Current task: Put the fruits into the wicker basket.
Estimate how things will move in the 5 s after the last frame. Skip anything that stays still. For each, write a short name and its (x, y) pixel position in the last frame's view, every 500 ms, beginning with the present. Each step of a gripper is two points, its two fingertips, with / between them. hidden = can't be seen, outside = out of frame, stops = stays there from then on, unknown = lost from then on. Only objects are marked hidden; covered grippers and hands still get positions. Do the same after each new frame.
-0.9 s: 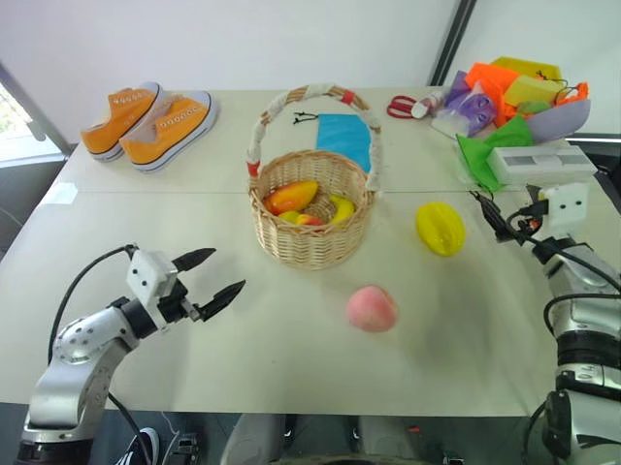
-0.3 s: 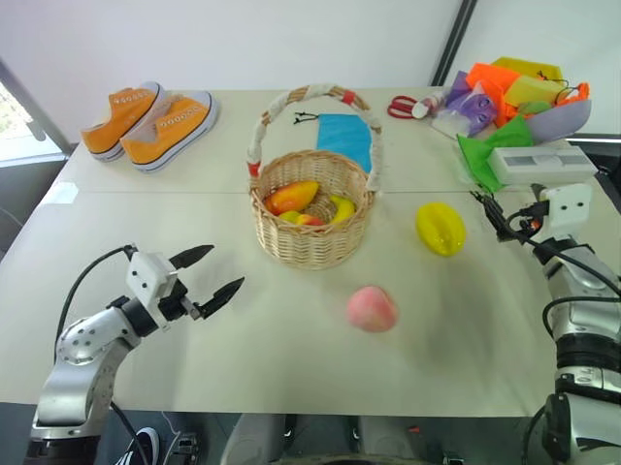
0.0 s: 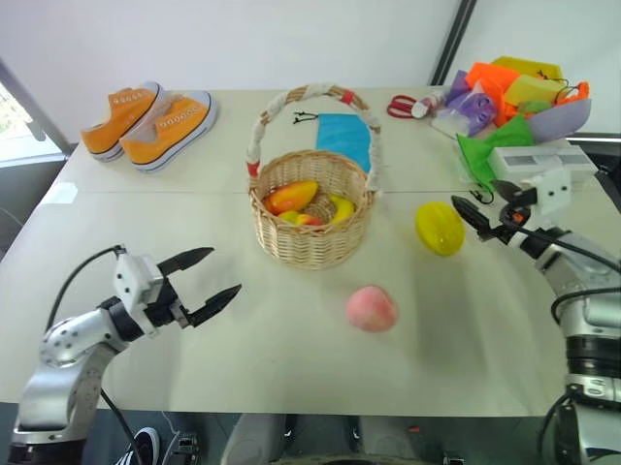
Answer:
yellow starfruit: (441, 229) (441, 229) (441, 227) (410, 220) (328, 173) (326, 169) (317, 175) (308, 181) (332, 201) stops
left gripper: (214, 249)/(242, 285) (247, 265)/(267, 316) (255, 265)/(275, 316) (226, 247)/(252, 288) (208, 233)/(240, 267) (214, 241)/(244, 277) (218, 240)/(248, 276) (222, 240)/(251, 276) (227, 244)/(256, 282) (240, 264)/(262, 309) (253, 283)/(269, 335)
right gripper: (451, 196)/(491, 181) (432, 219)/(469, 205) (425, 229)/(452, 214) (398, 235)/(420, 211) (311, 189)/(338, 165) (310, 183)/(339, 150) (308, 177)/(337, 140) (305, 171)/(335, 130) (323, 193)/(346, 146) (342, 256)/(351, 212) (360, 320)/(356, 277)

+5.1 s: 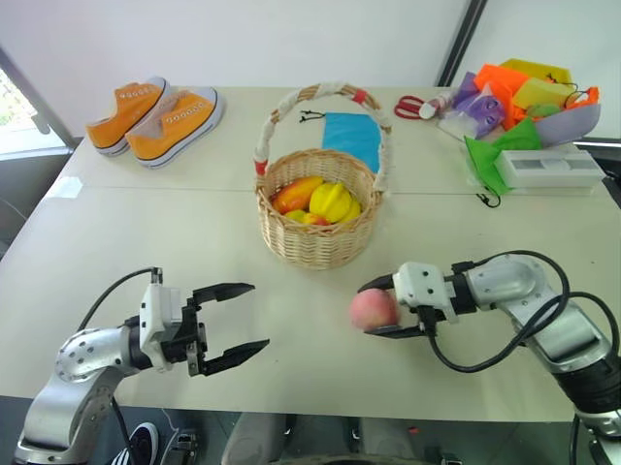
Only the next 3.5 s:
yellow starfruit: (329, 201) (329, 201) (329, 201) (329, 201) (329, 201) (425, 206) (508, 211) (509, 213)
pink peach: (375, 310) (312, 192) (296, 191) (288, 192) (288, 192) (393, 196) (481, 201) (486, 197)
wicker basket: (313, 194) (313, 194) (313, 194) (313, 194) (310, 193) (420, 200) (510, 206) (513, 206)
left gripper: (255, 287)/(271, 340) (227, 239)/(255, 276) (225, 231)/(256, 265) (232, 213)/(264, 249) (226, 224)/(258, 256) (264, 226)/(290, 262) (297, 230)/(316, 268) (294, 229)/(314, 267)
right gripper: (364, 332)/(357, 291) (292, 207)/(307, 167) (296, 188)/(323, 138) (366, 166)/(405, 144) (357, 160)/(378, 151) (485, 173)/(502, 169) (592, 185)/(604, 184) (557, 164)/(616, 172)

